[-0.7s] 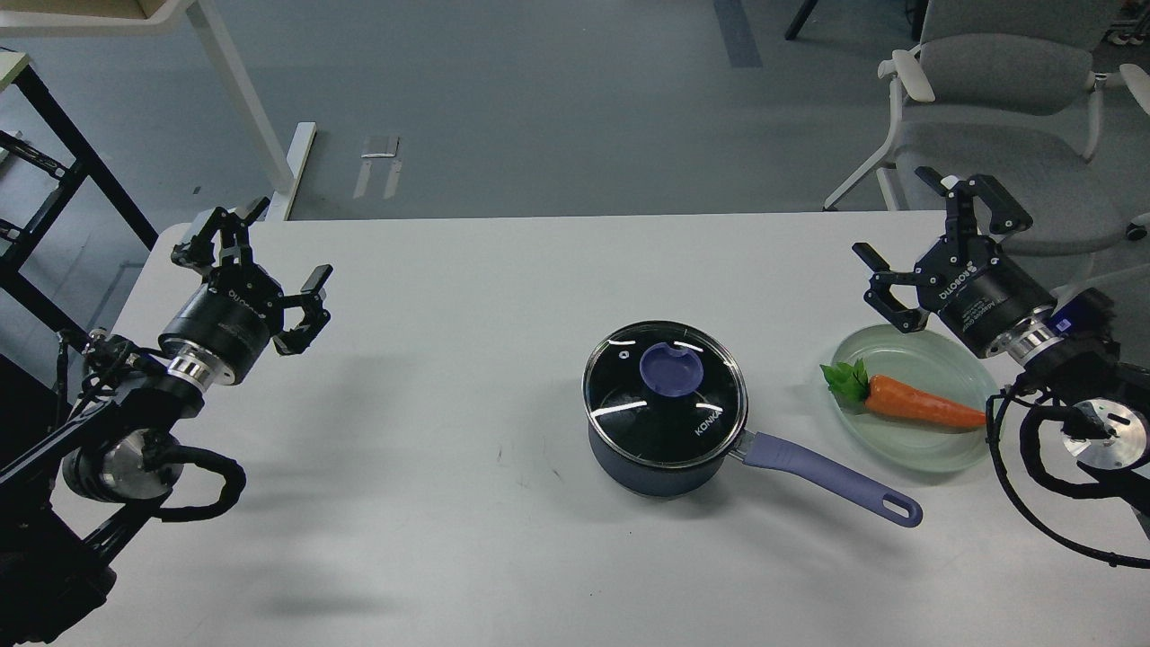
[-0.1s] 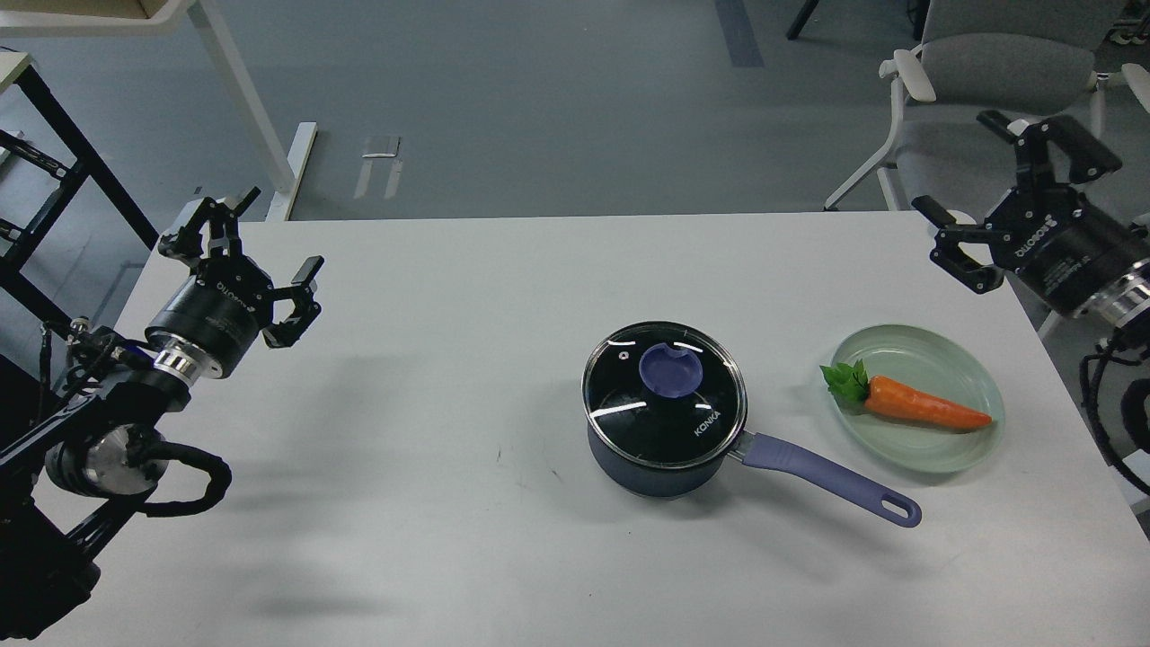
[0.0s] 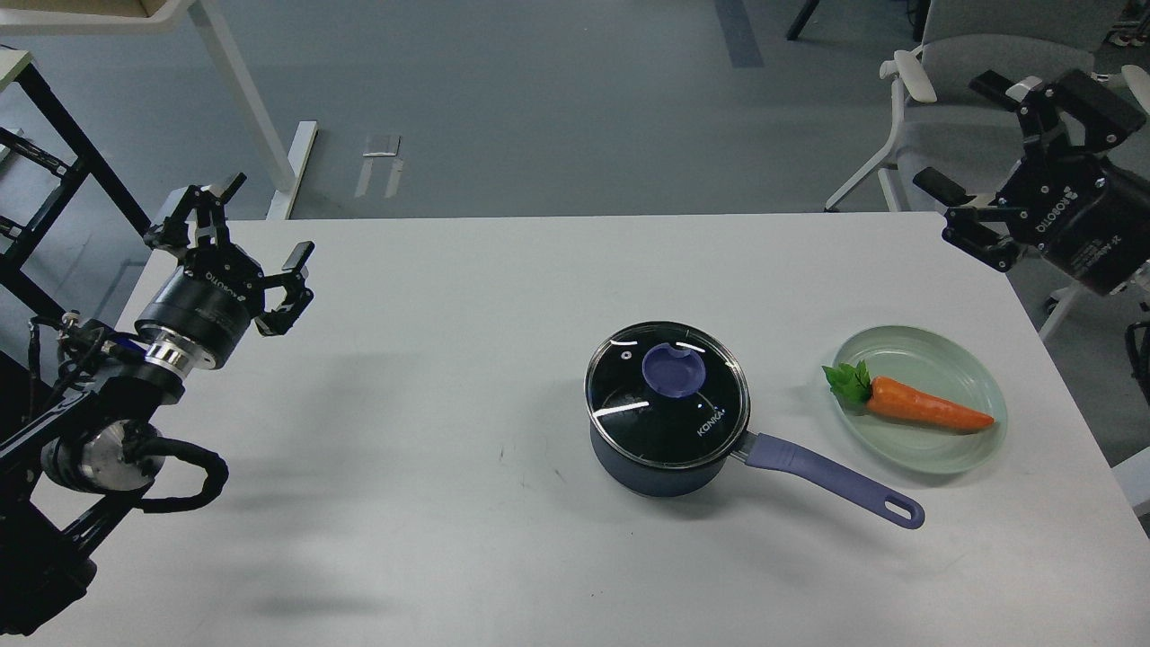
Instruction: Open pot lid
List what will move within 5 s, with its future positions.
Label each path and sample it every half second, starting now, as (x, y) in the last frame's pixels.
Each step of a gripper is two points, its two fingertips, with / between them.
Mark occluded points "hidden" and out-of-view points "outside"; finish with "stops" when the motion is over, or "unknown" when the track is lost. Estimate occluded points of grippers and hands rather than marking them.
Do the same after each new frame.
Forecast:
robot's left gripper: (241, 178)/(305, 240) (241, 164)/(308, 226) (250, 164)/(317, 226) (253, 164)/(321, 226) (255, 164)/(324, 228) (253, 160)/(318, 225) (386, 122)/(397, 179) (654, 329)/(619, 263) (712, 405)/(689, 324) (713, 410)/(691, 332) (703, 409)/(681, 340)
robot's right gripper: (979, 75)/(924, 166) (834, 281)/(871, 262) (855, 470)/(888, 403) (838, 534)/(862, 463) (839, 532)/(860, 475) (847, 512)/(856, 488) stops

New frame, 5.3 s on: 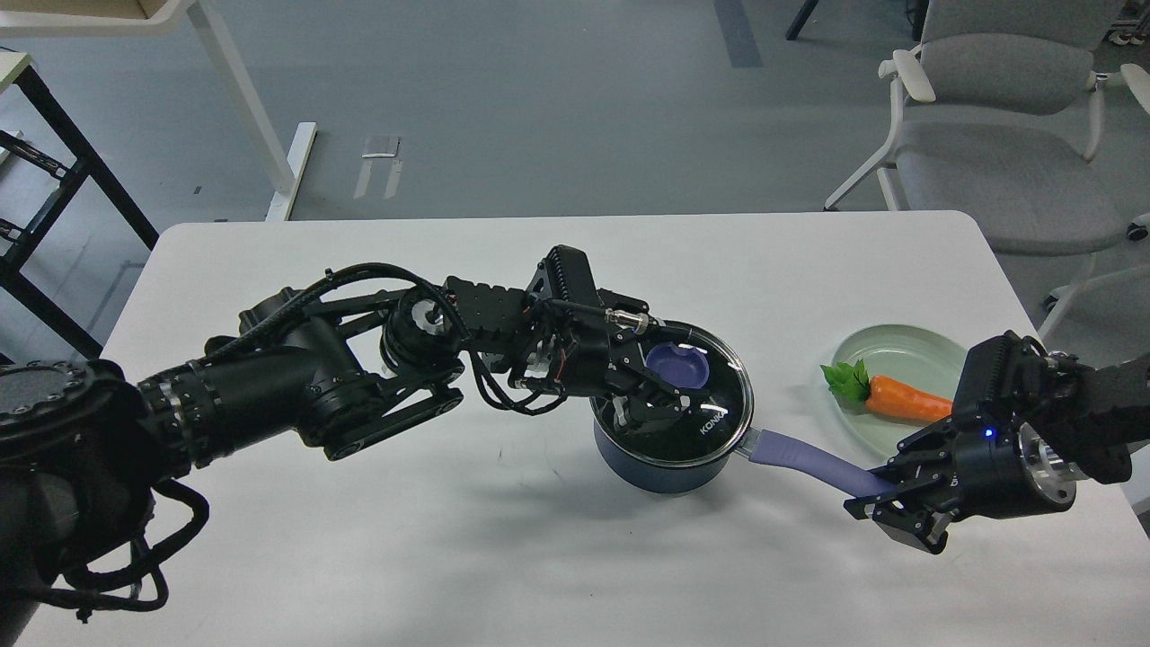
glass pot lid with purple knob: (674, 394) (683, 374) (491, 343) (430, 390) (418, 410) (406, 420) stops
robot's left gripper: (704, 399)/(689, 353) (708, 371)/(698, 336) (526, 302)/(514, 269) (435, 397)/(421, 366) (428, 399)/(411, 367) (421, 419)/(392, 365) (430, 352)/(387, 331) (333, 143)/(349, 212) (296, 113)/(329, 188) (289, 147)/(339, 217) (305, 214)/(355, 278)
robot's right gripper: (851, 510)/(860, 487) (852, 510)/(861, 487) (852, 509)/(862, 486) (851, 507)/(860, 483) (852, 506)/(862, 483) (852, 506)/(862, 483) (852, 508)/(863, 481) (859, 512)/(891, 451) (838, 270)/(869, 283) (995, 52)/(956, 137) (955, 140)/(899, 216)

